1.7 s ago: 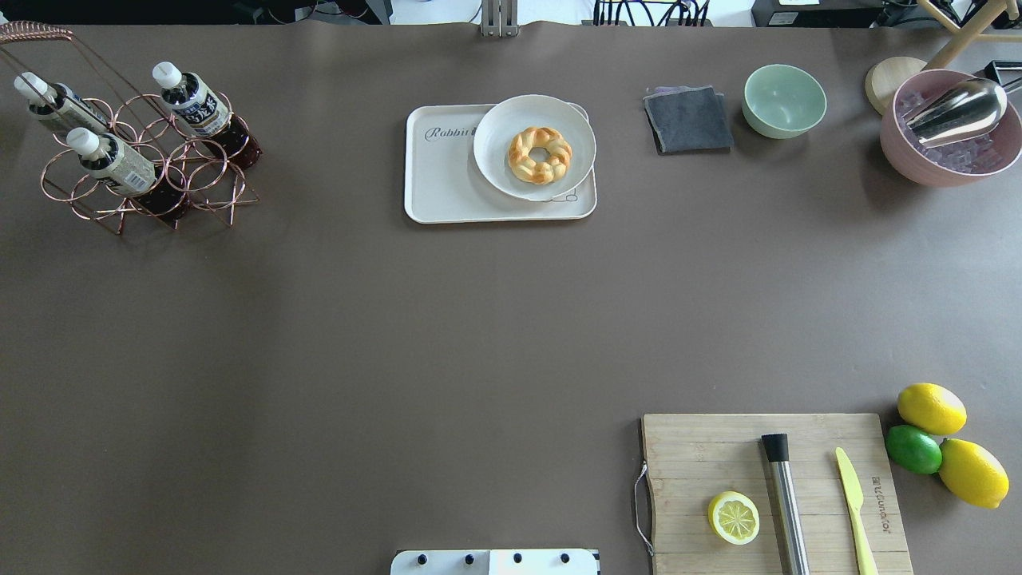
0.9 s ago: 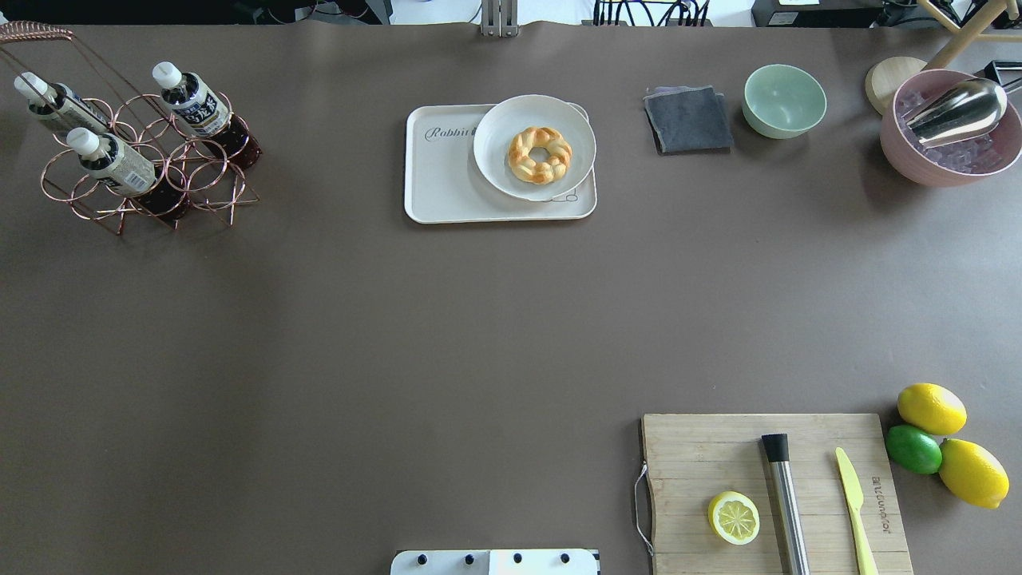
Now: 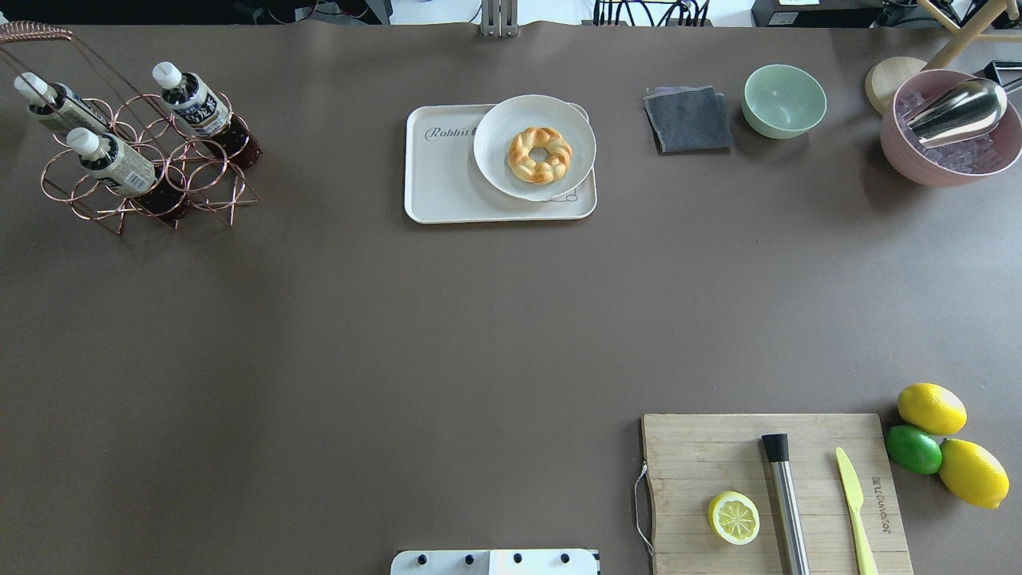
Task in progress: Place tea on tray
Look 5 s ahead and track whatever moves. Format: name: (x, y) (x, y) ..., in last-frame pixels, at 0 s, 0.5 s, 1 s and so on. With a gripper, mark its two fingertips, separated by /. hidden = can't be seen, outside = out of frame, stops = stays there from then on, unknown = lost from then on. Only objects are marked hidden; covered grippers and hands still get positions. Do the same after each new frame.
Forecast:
robot's left gripper: outside outside outside outside outside outside outside/(17, 125) outside/(69, 121) (32, 136)/(100, 136) (59, 144)/(115, 145) (79, 147)/(103, 148)

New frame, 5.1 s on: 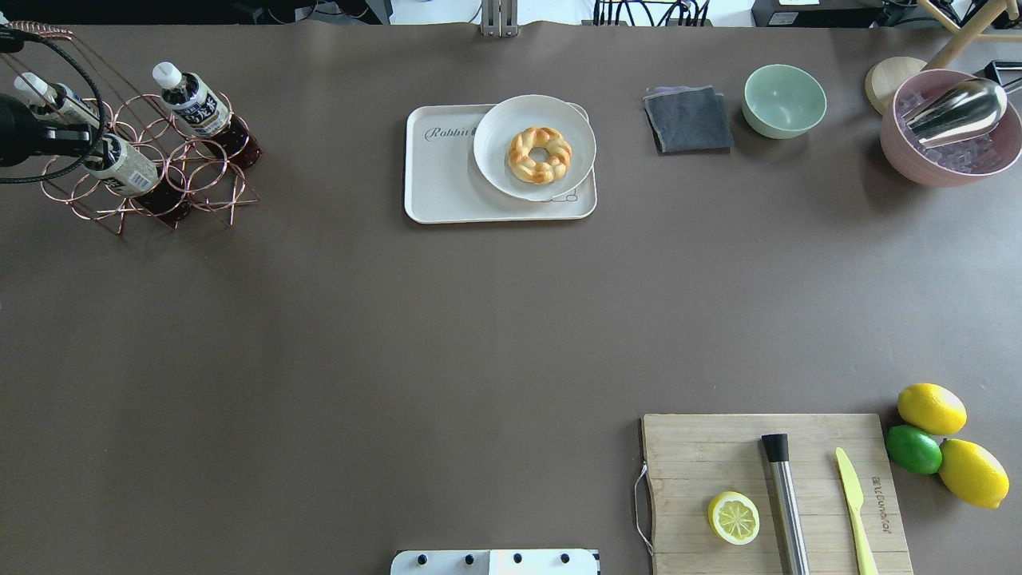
dark tea bottle with white cap: (131, 176) (114, 159) (80, 132) (50, 104) (181, 116) (325, 153) (431, 241) (459, 283) (482, 317) (484, 323) (485, 325)
robot's left gripper: (78, 147)/(103, 148) (52, 123)/(77, 123) outside outside (71, 19)/(102, 18) (285, 99)/(315, 98) (404, 200)/(432, 200) (445, 261)/(472, 261) (459, 286)/(485, 287) stops

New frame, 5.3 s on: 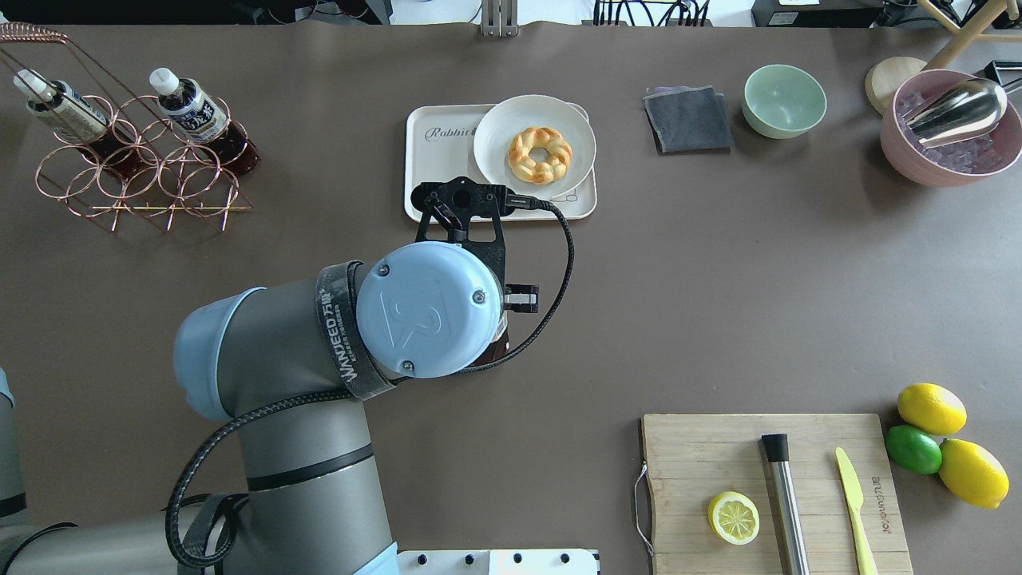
dark tea bottle with white cap: (485, 326) (487, 329) (487, 329) (487, 329) (487, 329) (487, 329) (487, 329) (487, 329) (485, 329) (478, 314) (469, 234)
robot's left gripper: (464, 292)/(490, 293) (465, 302)/(492, 304) (457, 301)/(500, 304) (434, 263)/(495, 265) (336, 199)/(407, 200) (250, 160)/(324, 163) (133, 141)/(212, 146) (41, 130)/(123, 137) (34, 131)/(117, 136) (28, 138)/(111, 141) outside/(16, 176)
robot's right gripper: outside outside outside (946, 154)/(1000, 158) (731, 147)/(796, 168) (548, 200)/(625, 218) (464, 246)/(542, 255) (443, 286)/(512, 289) (463, 300)/(497, 300) (458, 292)/(485, 292) (466, 228)/(494, 228)

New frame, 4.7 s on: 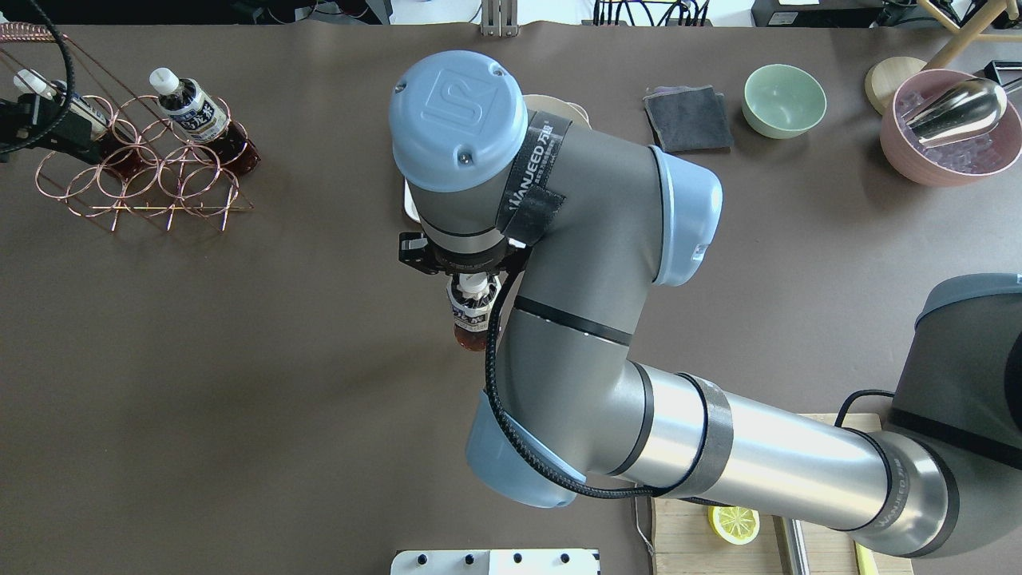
dark tea bottle with white cap: (474, 307) (464, 205) (443, 150) (434, 125) stops
robot's left gripper: (10, 151)/(93, 154) outside outside outside outside outside outside outside outside outside outside
robot's right gripper: (456, 278)/(484, 278) (453, 187)/(481, 187) (417, 96)/(444, 97) (413, 82)/(437, 82) (416, 82)/(439, 83) (412, 85)/(439, 86) (392, 77)/(445, 78) (392, 27)/(467, 31) (617, 44)/(689, 39) (911, 110)/(972, 88) outside

